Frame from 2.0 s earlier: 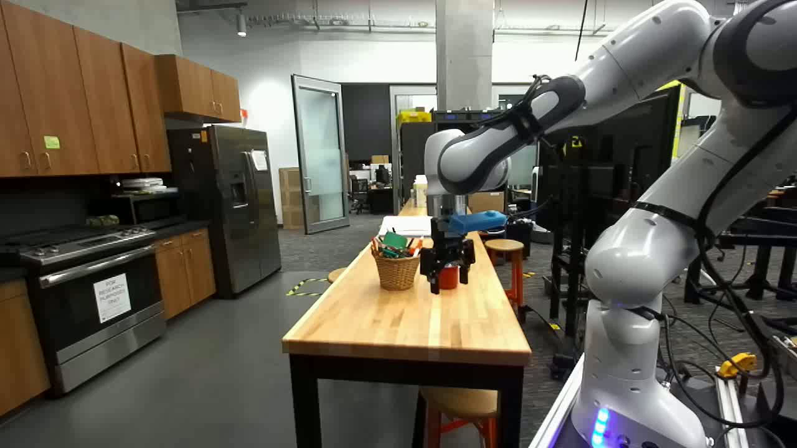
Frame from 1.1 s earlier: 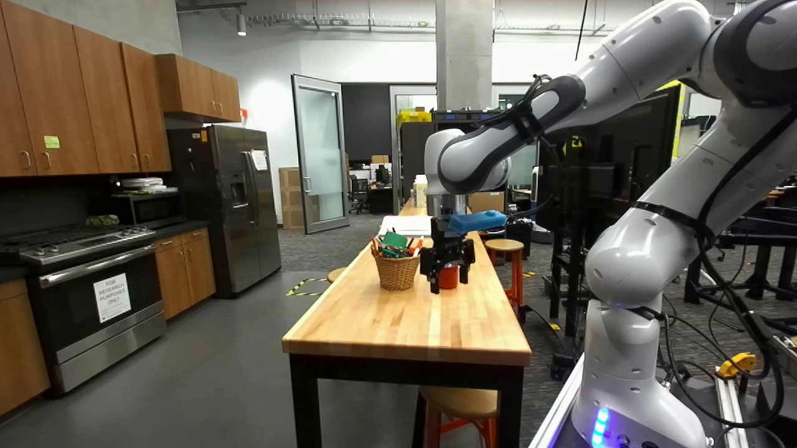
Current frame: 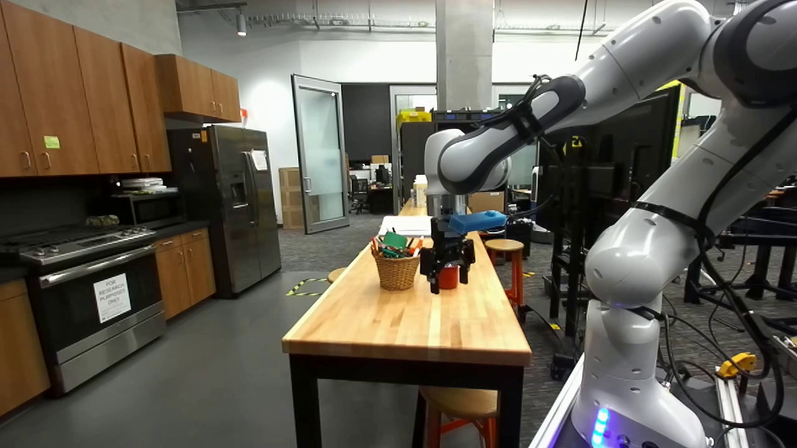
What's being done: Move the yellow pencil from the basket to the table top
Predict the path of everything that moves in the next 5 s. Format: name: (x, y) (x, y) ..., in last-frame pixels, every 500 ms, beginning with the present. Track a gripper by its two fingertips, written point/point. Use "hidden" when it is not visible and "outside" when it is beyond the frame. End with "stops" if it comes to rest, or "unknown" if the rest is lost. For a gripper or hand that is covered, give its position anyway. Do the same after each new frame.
gripper: (462, 285)/(436, 295) (462, 285)/(436, 295) (462, 285)/(436, 295) (462, 285)/(436, 294) (461, 277)/(435, 286) (459, 264)/(434, 272) (456, 251)/(435, 259) (453, 242)/(433, 249) stops

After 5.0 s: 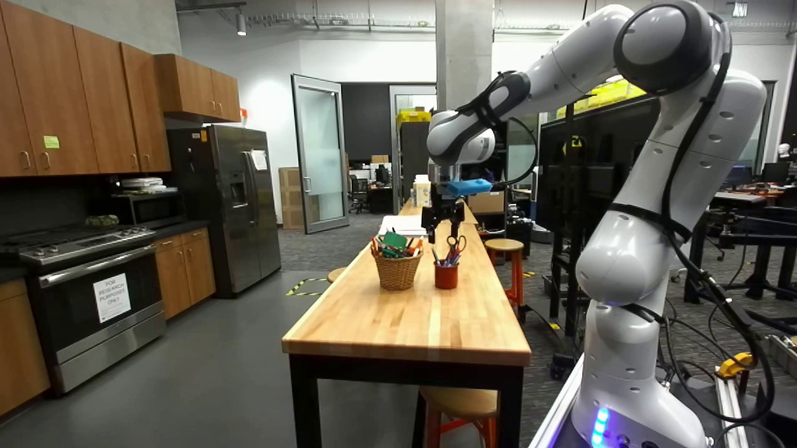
gripper: (453, 238)/(433, 244) (447, 234)/(426, 239) (432, 242)/(412, 247) (424, 245)/(403, 251) (421, 247)/(399, 253) (418, 249)/(399, 255) (413, 254)/(406, 256) (411, 254)/(409, 255) (415, 247)/(413, 247) (427, 236)/(425, 237) (435, 233)/(433, 234)

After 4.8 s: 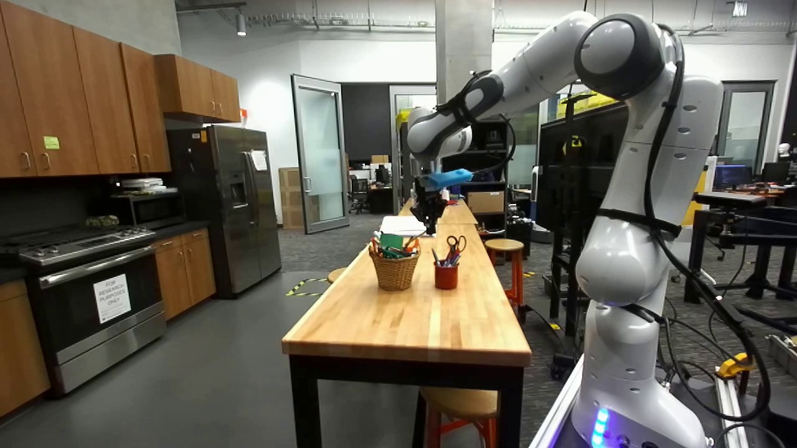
yellow pencil: (412, 243) (417, 246) (422, 250) (411, 264) (398, 279) (386, 294) (382, 296) (379, 299) (377, 303) (377, 310) (377, 314)
gripper: (432, 234)/(430, 235) (441, 235)/(439, 236) (446, 244)/(445, 245) (434, 262)/(433, 264) (421, 278)/(421, 280) (413, 290)/(413, 292) (403, 293)/(403, 294) (401, 295)/(401, 296) (403, 300)/(402, 301) (403, 306)/(402, 308) (406, 302)/(405, 308)

